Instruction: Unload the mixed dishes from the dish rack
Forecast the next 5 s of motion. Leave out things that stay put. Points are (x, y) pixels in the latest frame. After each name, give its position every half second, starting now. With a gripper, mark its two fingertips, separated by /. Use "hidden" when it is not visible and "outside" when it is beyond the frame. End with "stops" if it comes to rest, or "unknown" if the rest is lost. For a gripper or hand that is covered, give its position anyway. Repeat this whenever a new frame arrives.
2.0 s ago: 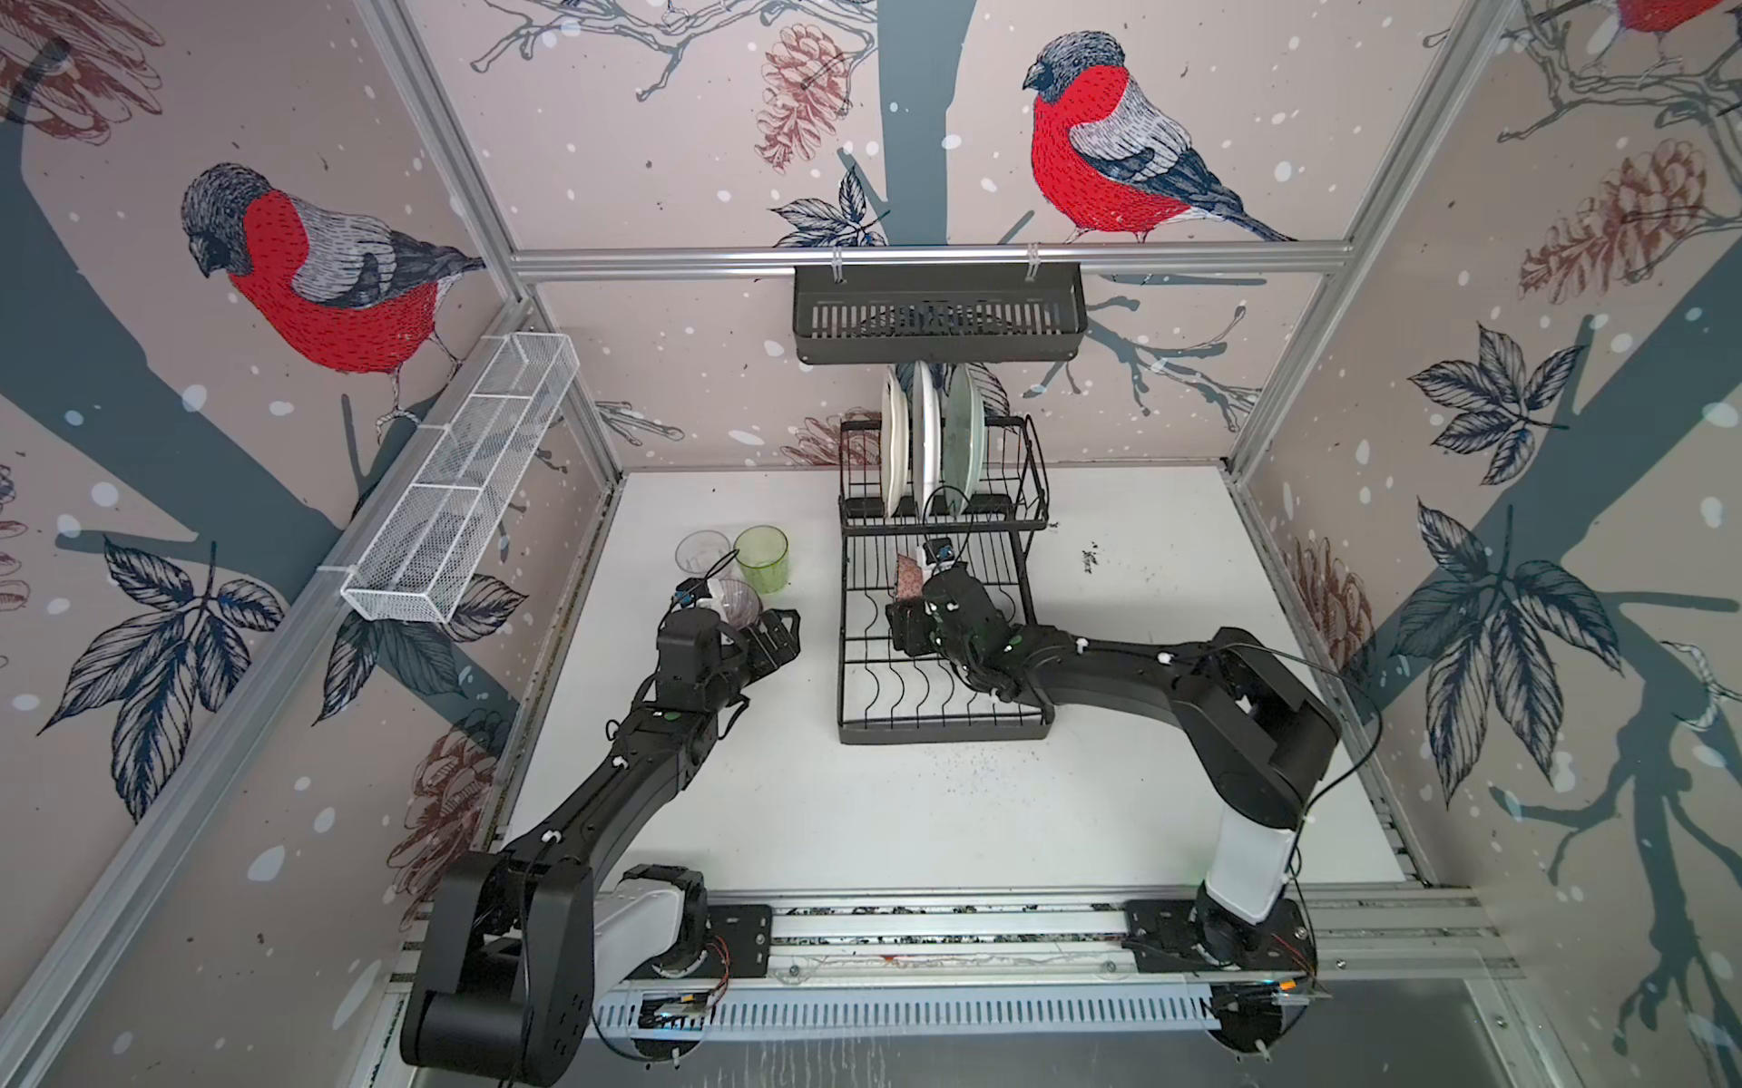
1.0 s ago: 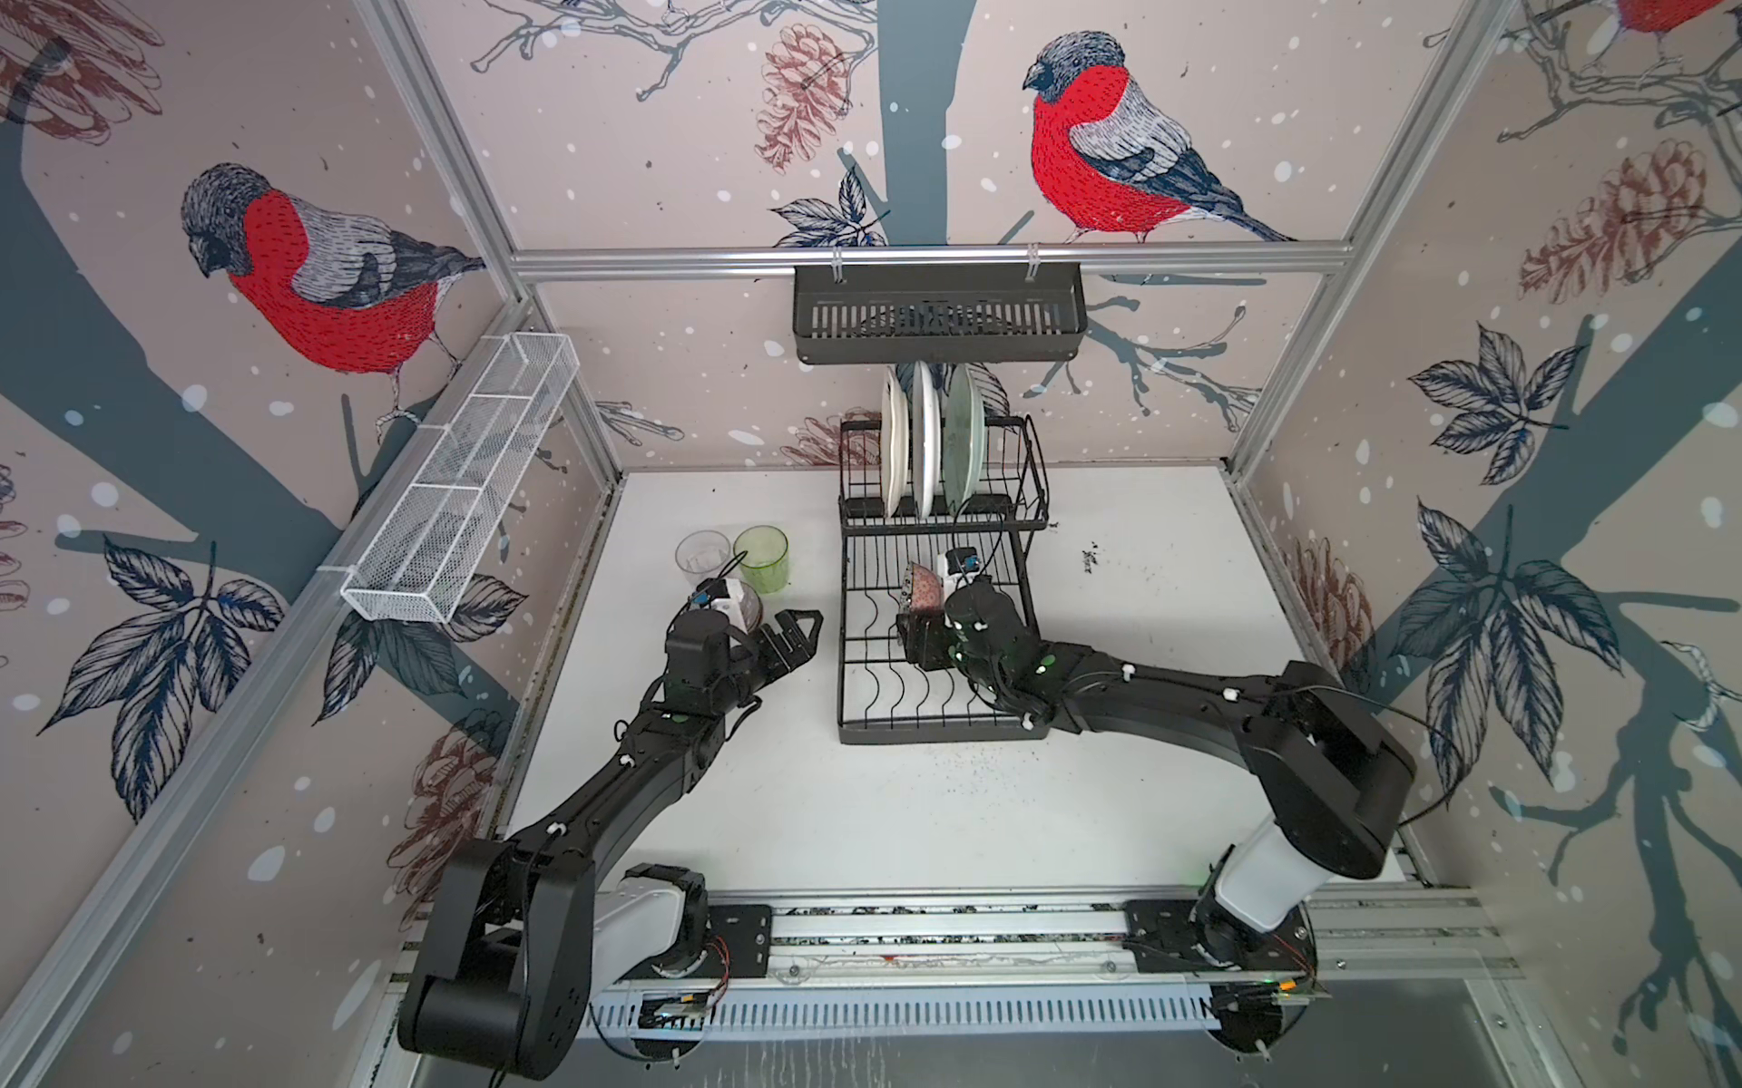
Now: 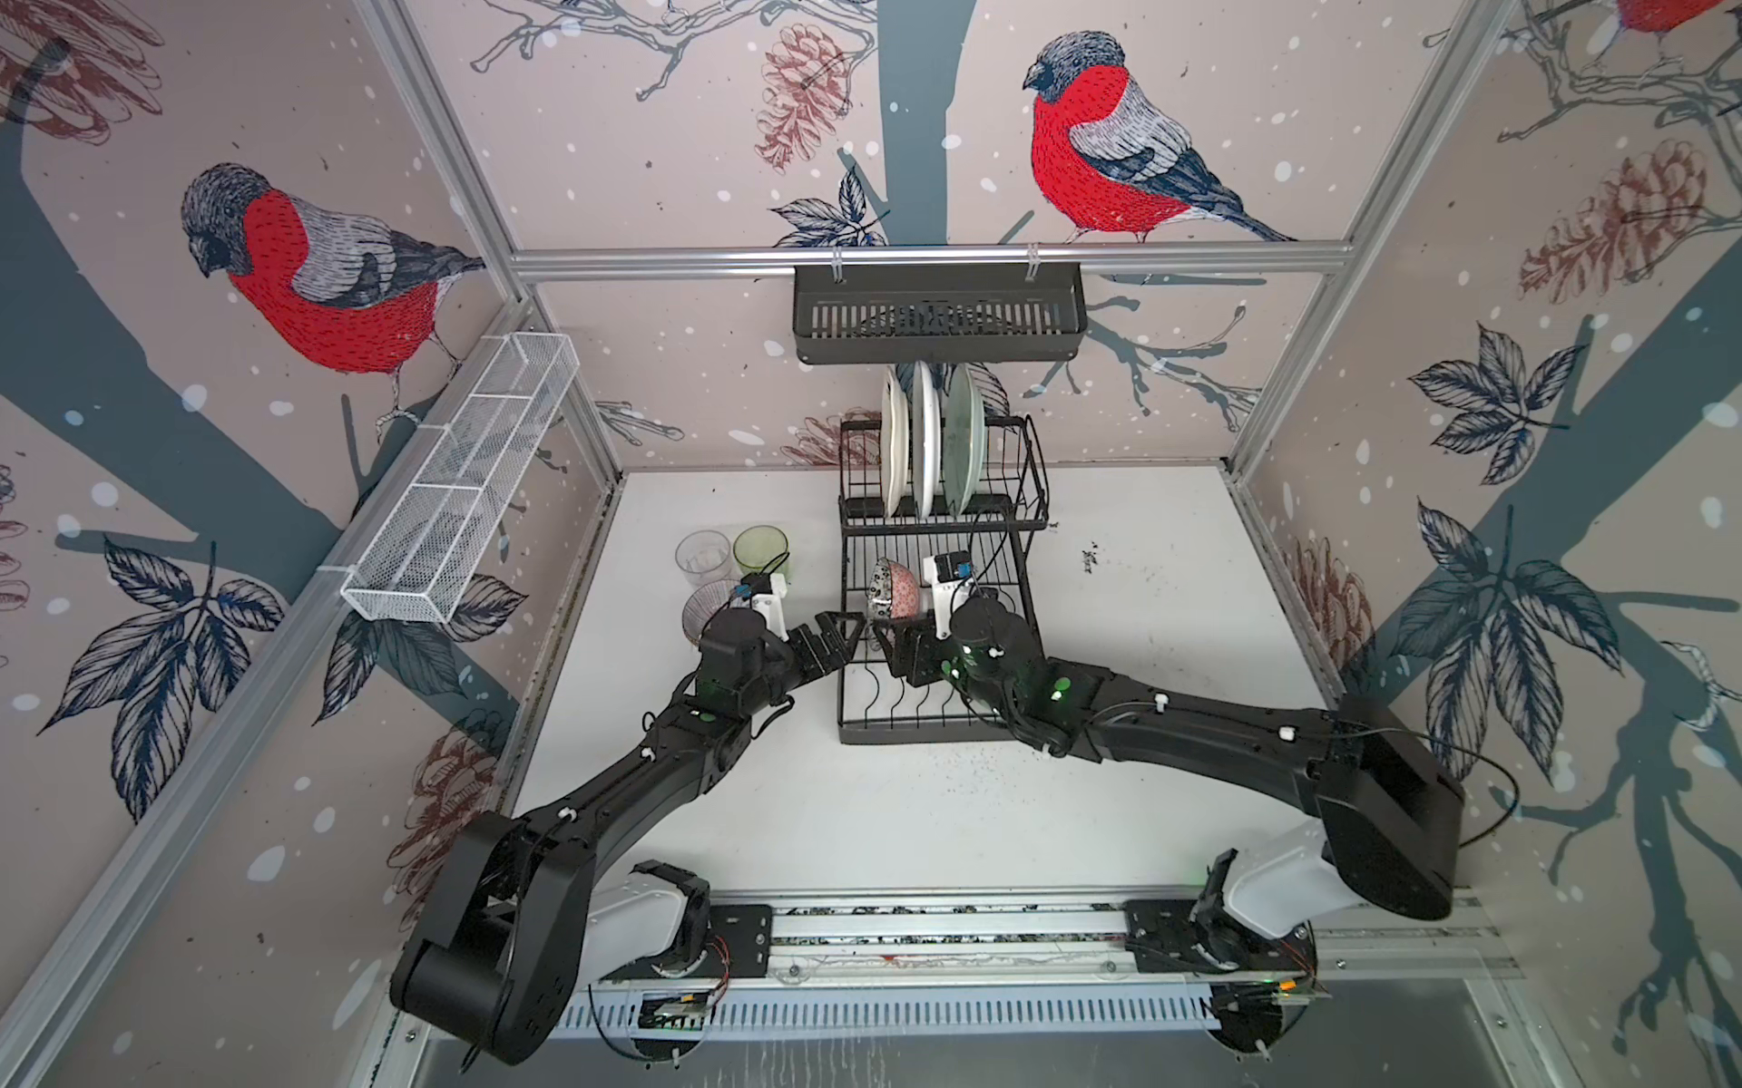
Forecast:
pink bowl with patterned interior: (898, 593) (882, 593) (869, 595) (867, 594) (875, 601) (872, 610) (851, 608) (809, 591) (763, 588) (728, 595) (719, 600)
robot's left gripper: (821, 639)/(863, 619) (840, 638)/(872, 619) (853, 629)/(870, 618) (857, 615)/(862, 612) (862, 619)/(865, 617) (855, 628)/(859, 626) (838, 617)/(842, 616) (775, 596)/(779, 594) (735, 600)/(740, 597) (679, 618)/(684, 614) (679, 630)/(683, 626)
robot's right gripper: (874, 624)/(917, 615) (861, 628)/(902, 615) (848, 631)/(889, 617) (855, 634)/(896, 622) (853, 632)/(914, 616) (871, 635)/(935, 622) (893, 640)/(958, 629) (938, 631)/(1002, 624) (966, 628)/(1026, 625) stops

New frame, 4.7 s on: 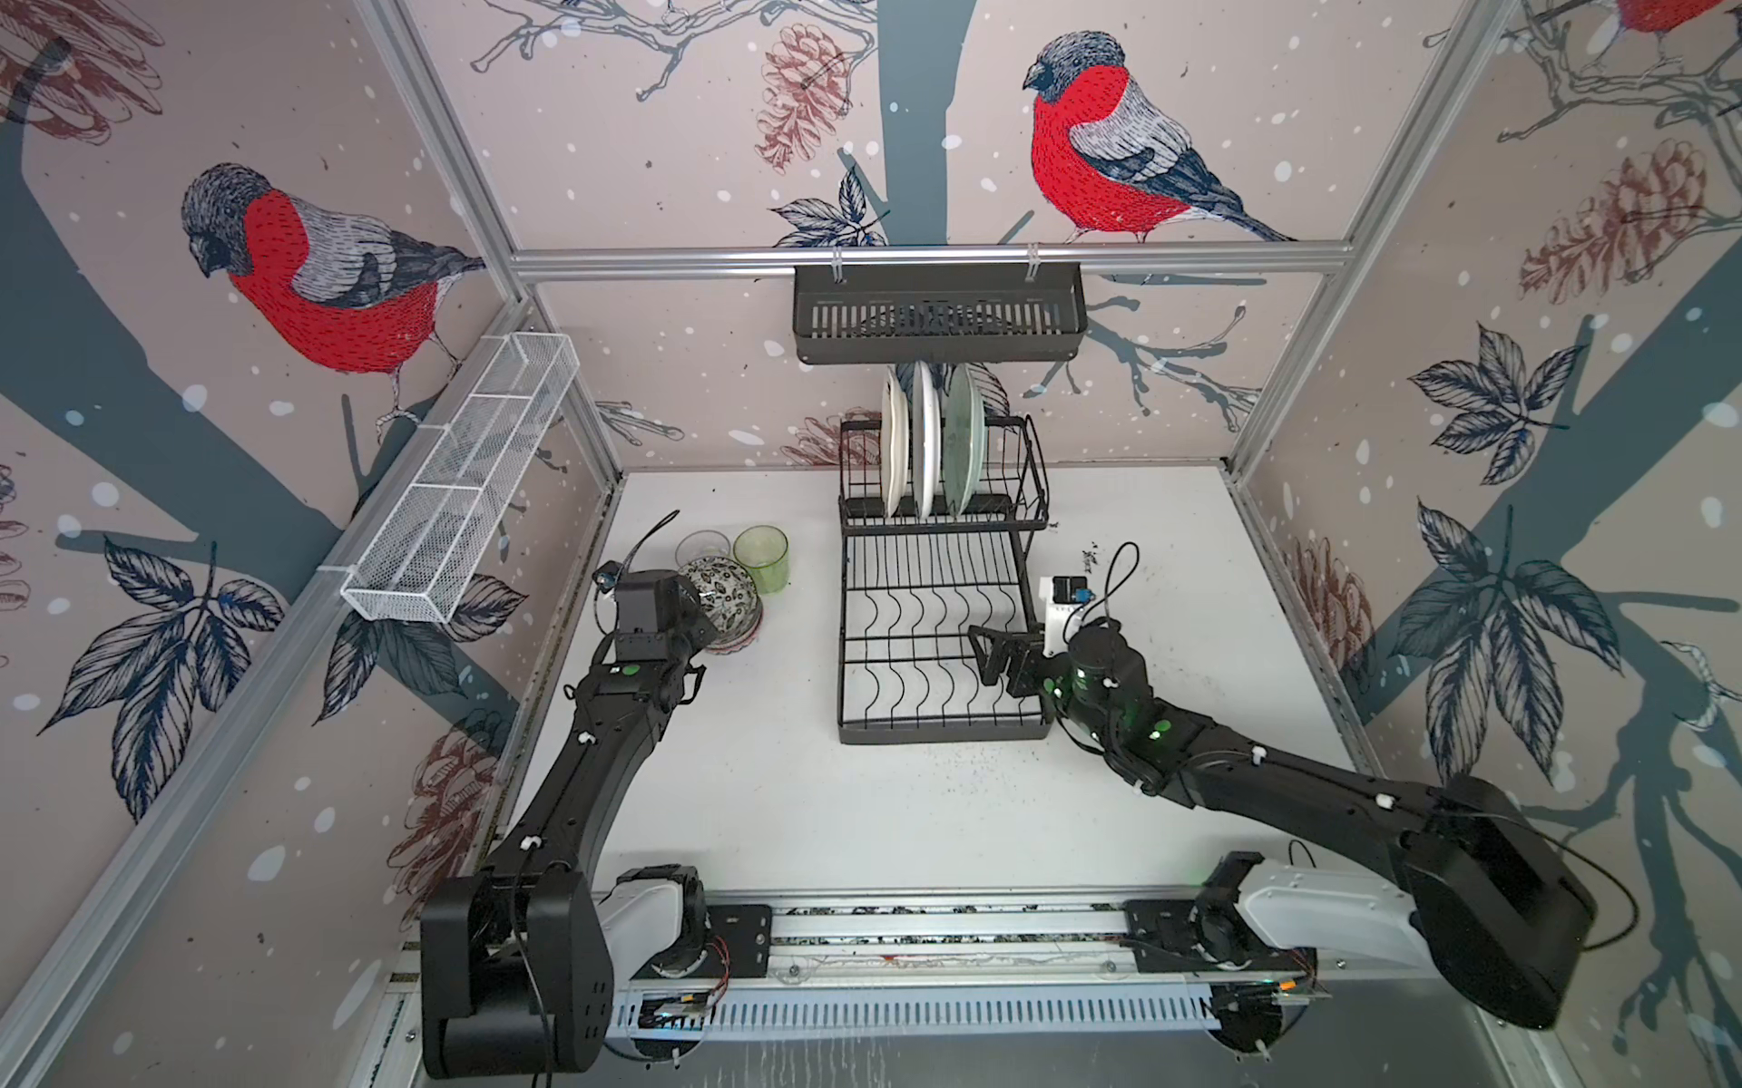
robot's left gripper: (675, 622)/(680, 618) (679, 622)/(683, 618) (680, 615)/(684, 612) (672, 625)/(696, 607) (662, 628)/(714, 590) (683, 612)/(739, 576) (736, 618)/(789, 589) (776, 585)/(830, 564) (826, 523)/(888, 512) (854, 490)/(902, 486) (871, 469)/(911, 465)
robot's right gripper: (970, 630)/(1027, 626) (973, 631)/(1029, 627) (968, 633)/(1023, 629) (966, 632)/(1020, 629) (970, 628)/(1023, 625) (982, 625)/(1038, 625) (996, 629)/(1053, 626) (1009, 638)/(1065, 632) (1010, 640)/(1068, 629) (1023, 656)/(1081, 648) (1032, 656)/(1091, 651)

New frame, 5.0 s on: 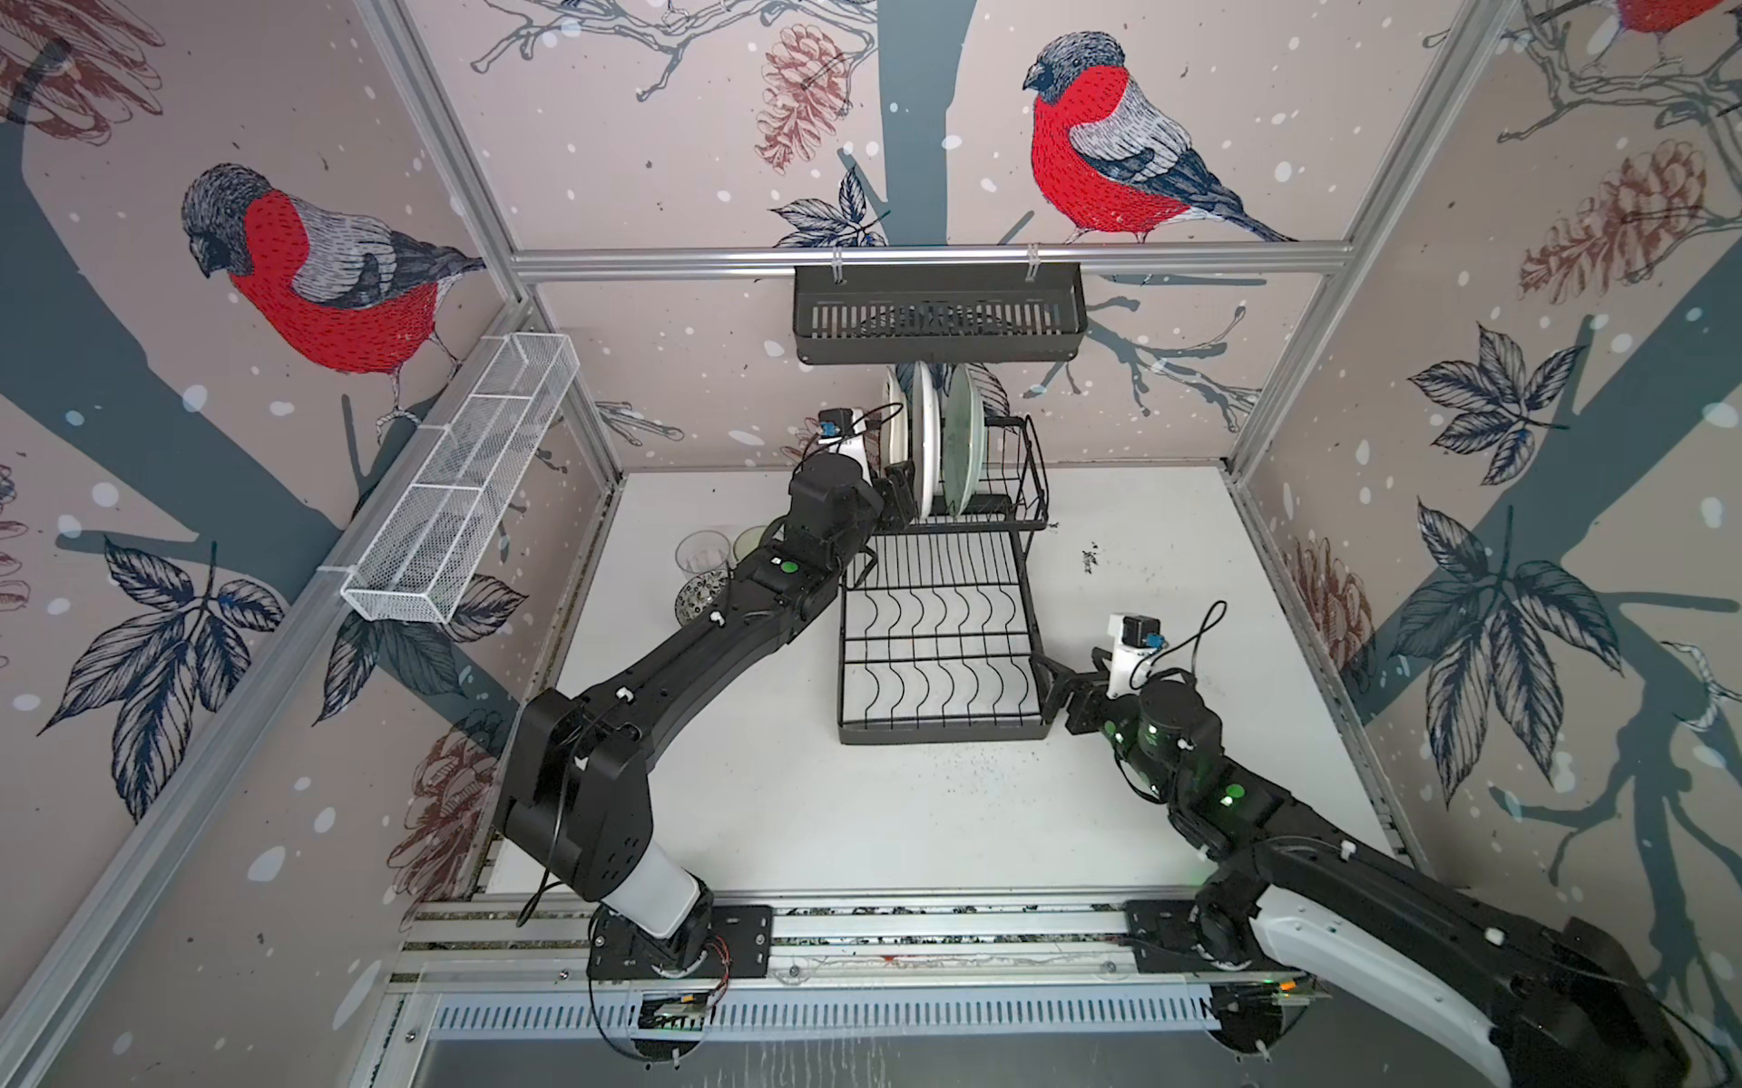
cream floral plate: (896, 446) (891, 441) (885, 434) (885, 428) (881, 419) (876, 411) (862, 447) (856, 489) (871, 533) (912, 579) (953, 624)
robot's left gripper: (871, 468)/(910, 465) (887, 454)/(907, 452) (892, 445)/(903, 445) (893, 443)/(904, 443) (895, 430)/(907, 431) (877, 433)/(890, 434) (855, 478)/(867, 479) (846, 519)/(857, 520) (888, 570)/(898, 574) (924, 632)/(934, 639) (944, 651)/(953, 659)
robot's right gripper: (1033, 656)/(1092, 652) (1037, 653)/(1096, 653) (1040, 654)/(1098, 655) (1042, 654)/(1100, 656) (1043, 654)/(1101, 656) (1040, 651)/(1098, 653) (1036, 642)/(1094, 648) (1035, 648)/(1091, 658) (1044, 644)/(1098, 658) (1056, 645)/(1107, 662) (1066, 625)/(1111, 650)

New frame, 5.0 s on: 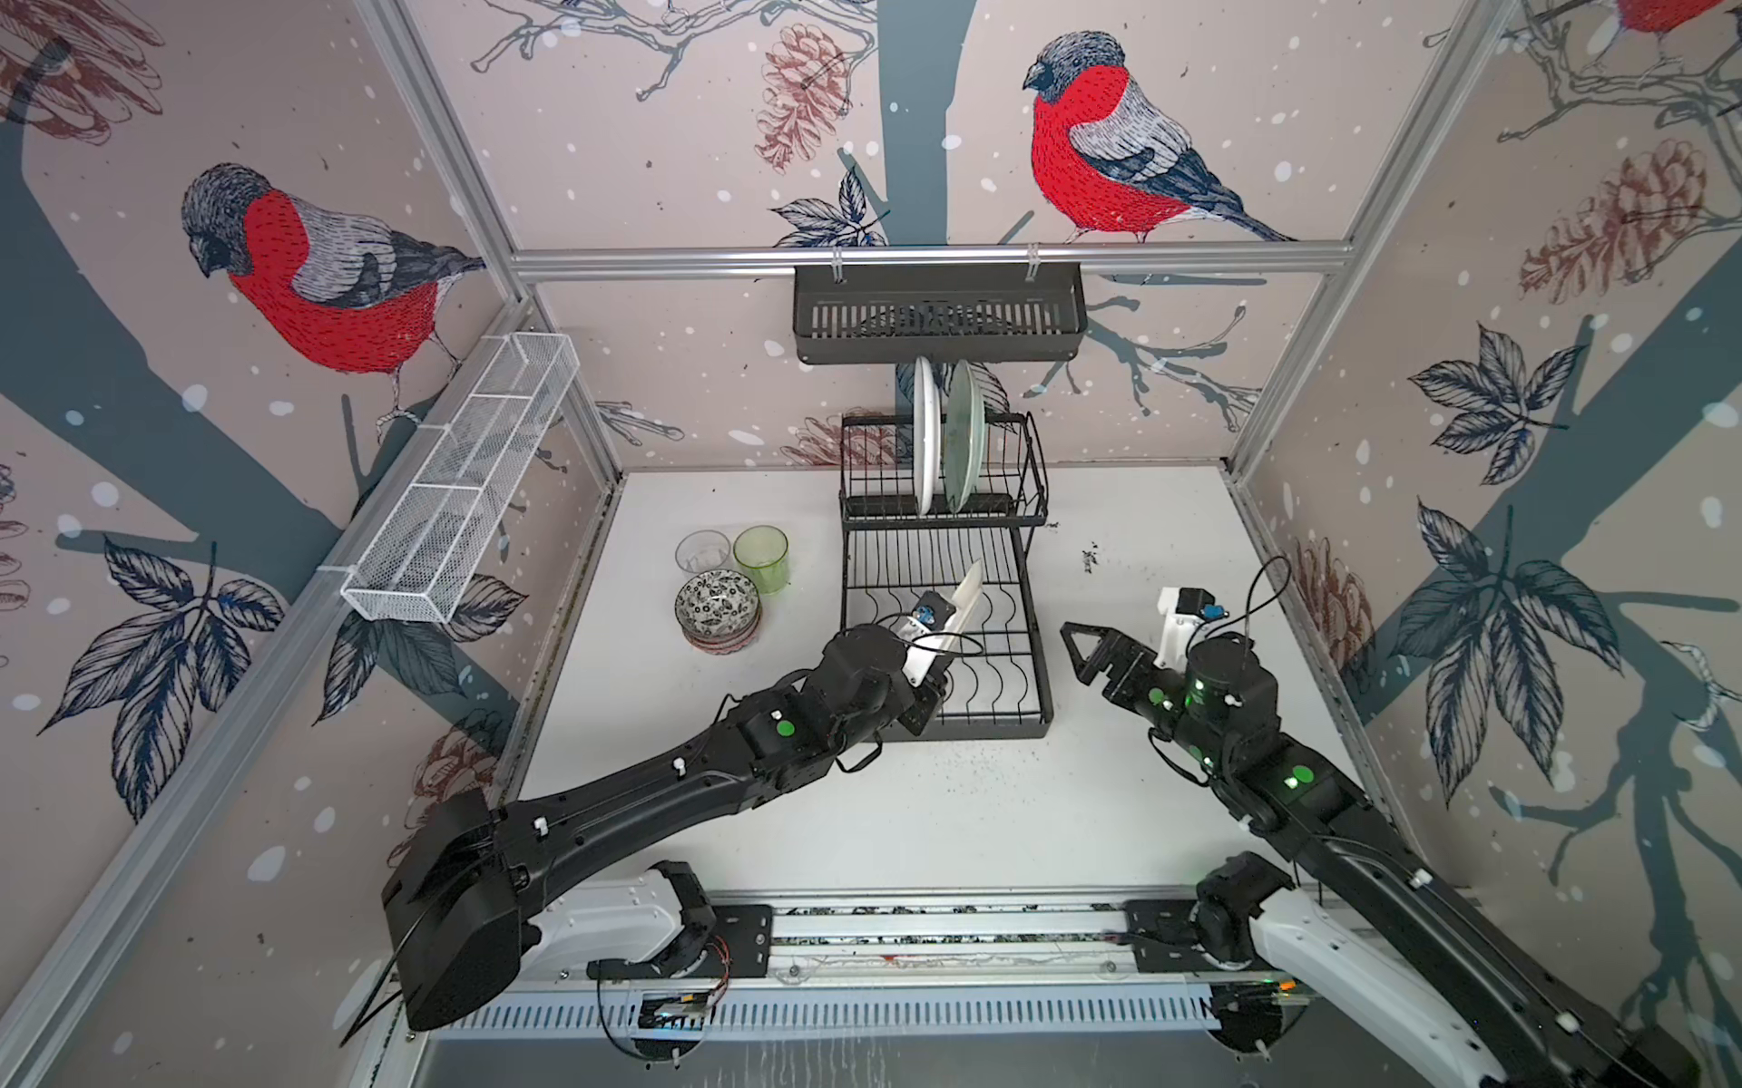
cream floral plate: (950, 623) (993, 634) (1019, 642) (1038, 637) (1054, 642) (1055, 640) (1065, 630) (1104, 619) (1164, 643) (1147, 658) (1138, 664)
robot's left gripper: (942, 649)/(952, 658) (977, 665)/(986, 675) (1012, 679)/(1019, 690) (1040, 669)/(1046, 681) (1053, 673)/(1058, 683) (1049, 670)/(1052, 681) (1040, 626)/(1081, 686) (1023, 621)/(1074, 681) (965, 605)/(1027, 659) (927, 606)/(993, 654) (896, 603)/(965, 643)
robot's right gripper: (1065, 627)/(1111, 651) (1066, 609)/(1104, 643) (1076, 598)/(1109, 634) (1079, 609)/(1103, 638) (1075, 612)/(1093, 635) (1083, 639)/(1086, 645) (1092, 632)/(1096, 639) (1134, 623)/(1138, 631) (1188, 652)/(1192, 661) (1172, 669)/(1176, 677) (1164, 668)/(1180, 699)

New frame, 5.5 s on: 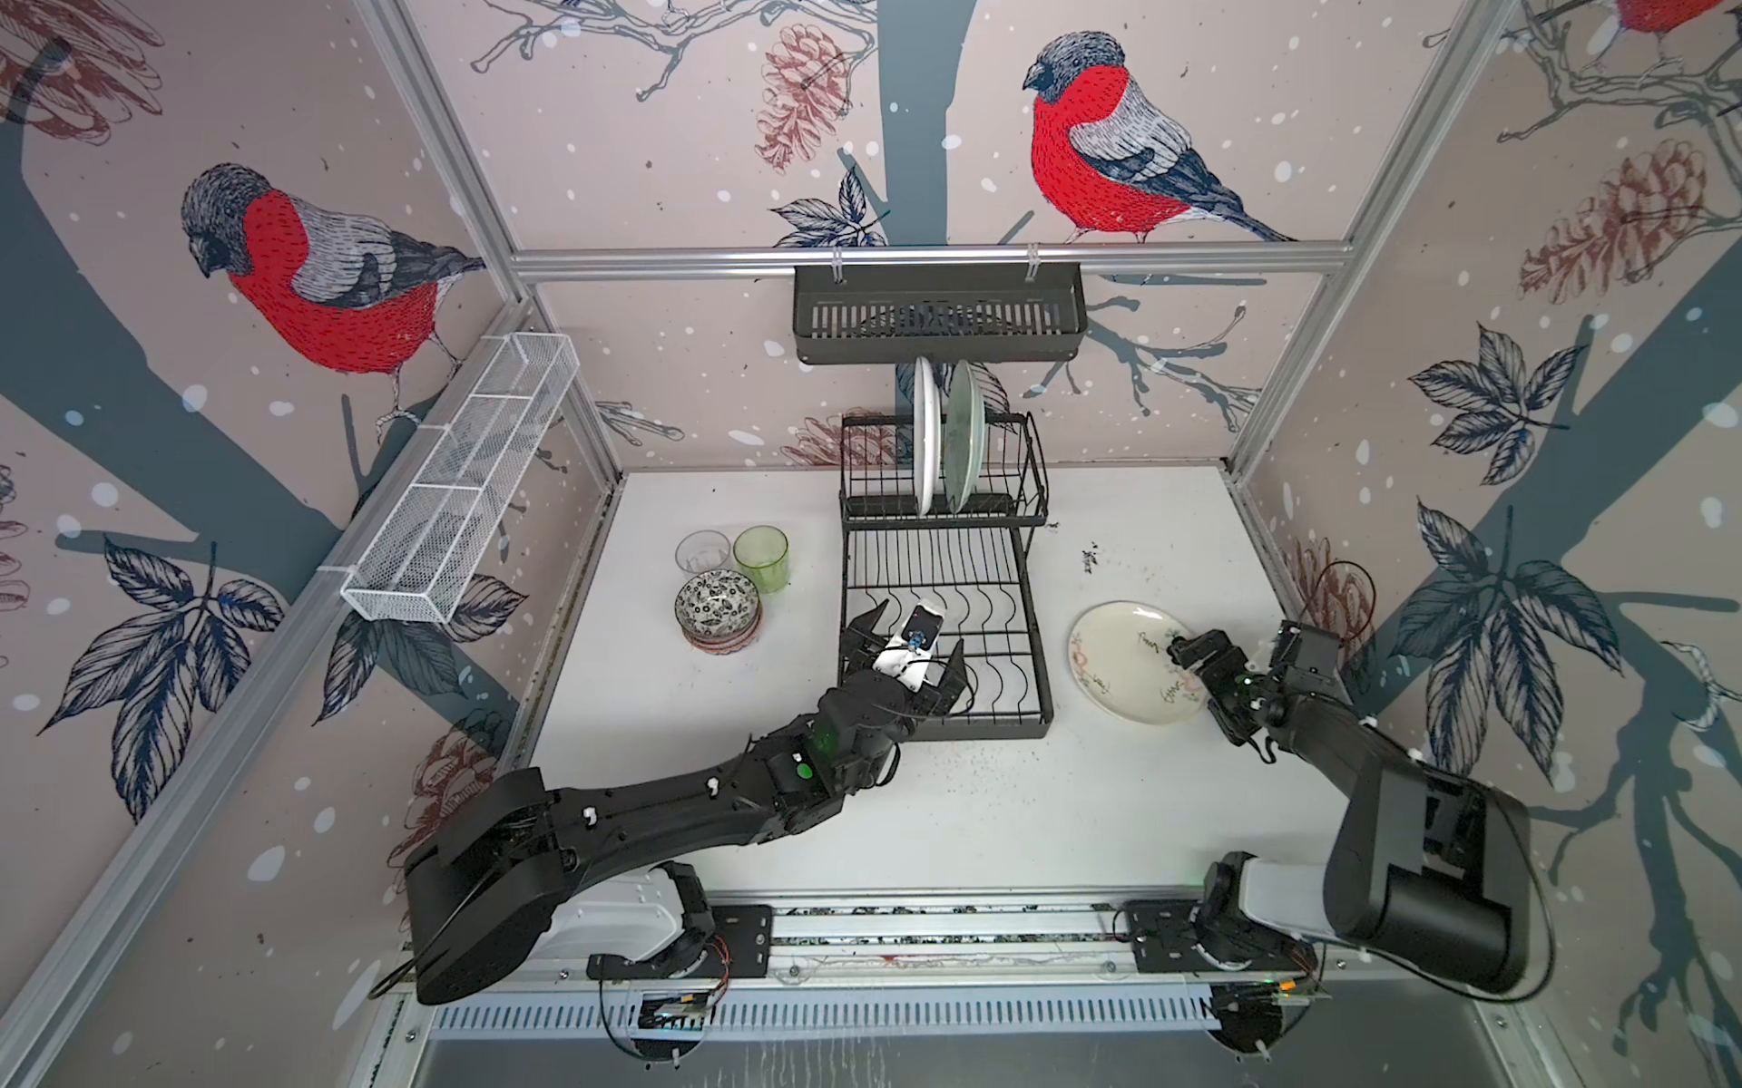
robot's left gripper: (888, 603)/(957, 640) (886, 601)/(956, 637) (883, 599)/(955, 633) (886, 599)/(958, 634) (890, 601)/(960, 638) (889, 562)/(964, 589) (891, 509)/(969, 521) (891, 477)/(950, 482) (906, 462)/(952, 467) (913, 453)/(945, 457) (916, 441)/(941, 445)
robot's right gripper: (1175, 648)/(1209, 703) (1176, 649)/(1218, 703) (1176, 641)/(1226, 693) (1165, 610)/(1220, 656) (1111, 583)/(1165, 616) (1098, 570)/(1153, 593) (1102, 580)/(1158, 602) (1109, 586)/(1166, 609) stops

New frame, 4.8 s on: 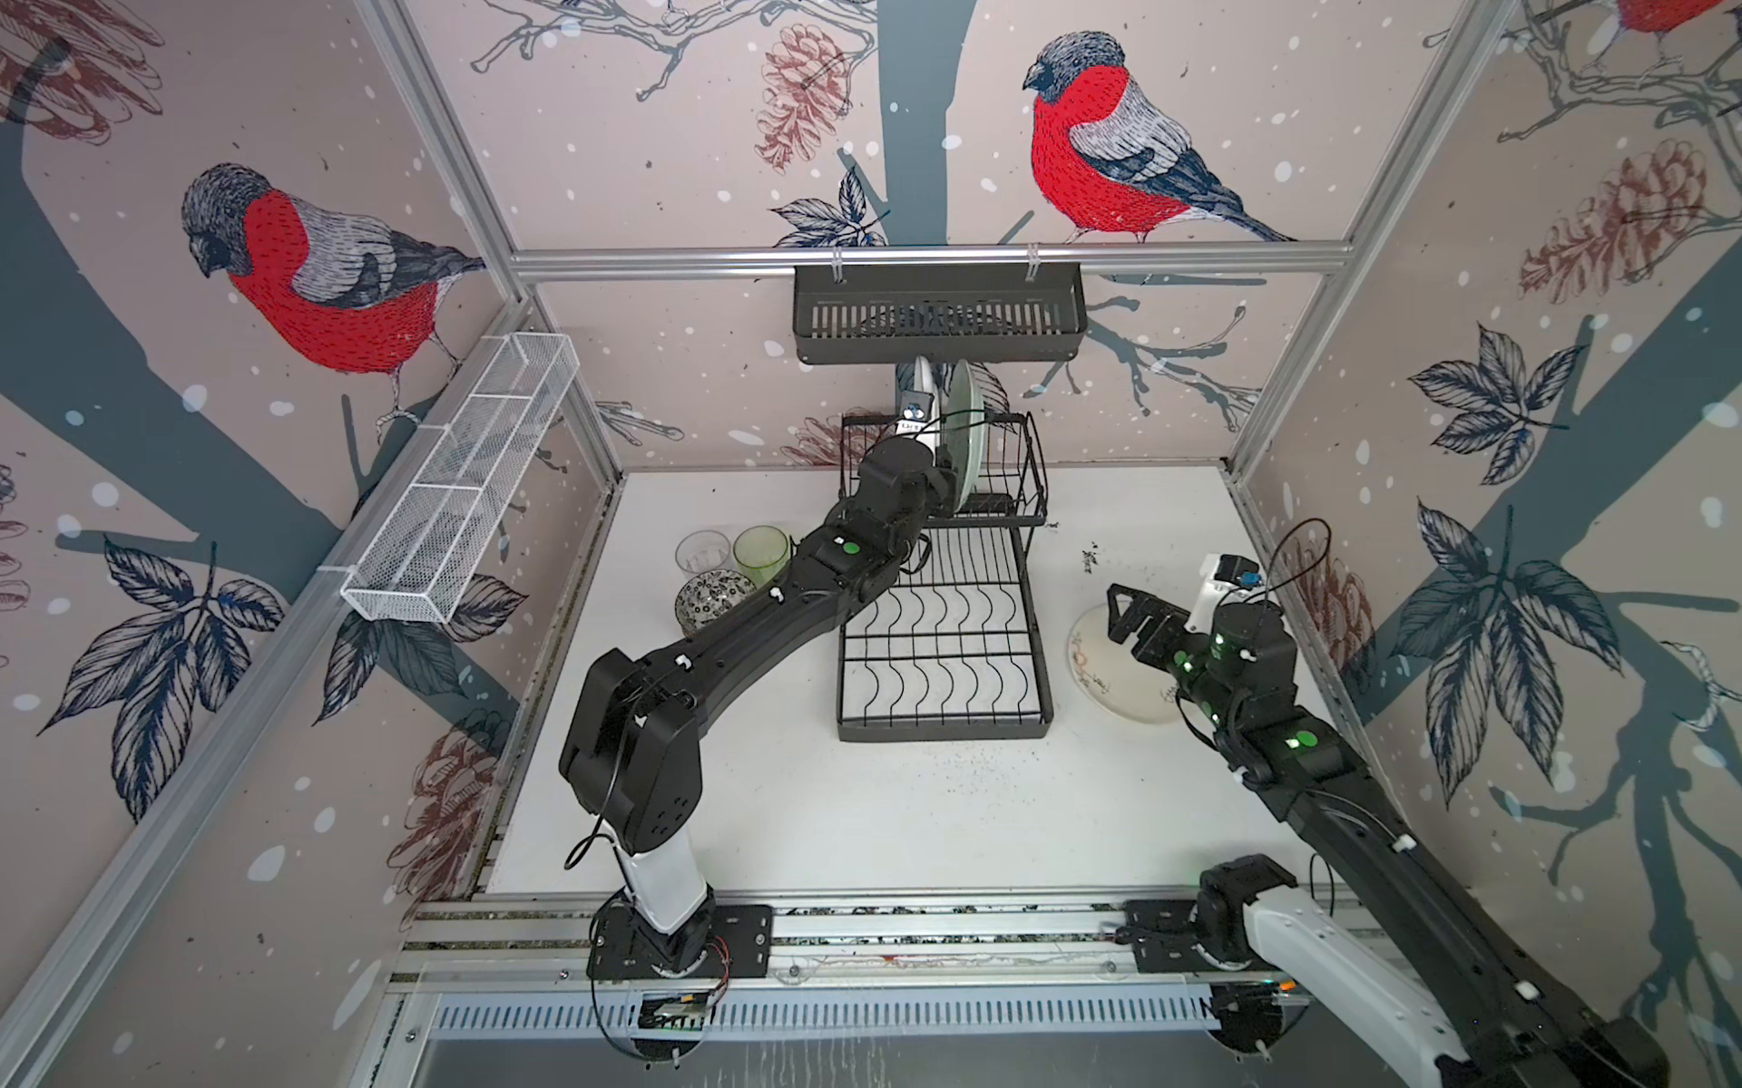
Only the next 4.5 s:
white plate: (925, 438) (919, 436) (913, 432) (913, 424) (904, 413) (879, 397) (916, 442) (949, 503) (982, 549) (995, 585)
robot's left gripper: (917, 443)/(944, 447) (913, 443)/(935, 447) (915, 443)/(935, 449) (914, 440)/(926, 443) (910, 429)/(922, 432) (883, 423)/(896, 427) (897, 483)/(911, 487) (936, 544)/(950, 552) (971, 586)/(983, 596) (973, 622)/(984, 632)

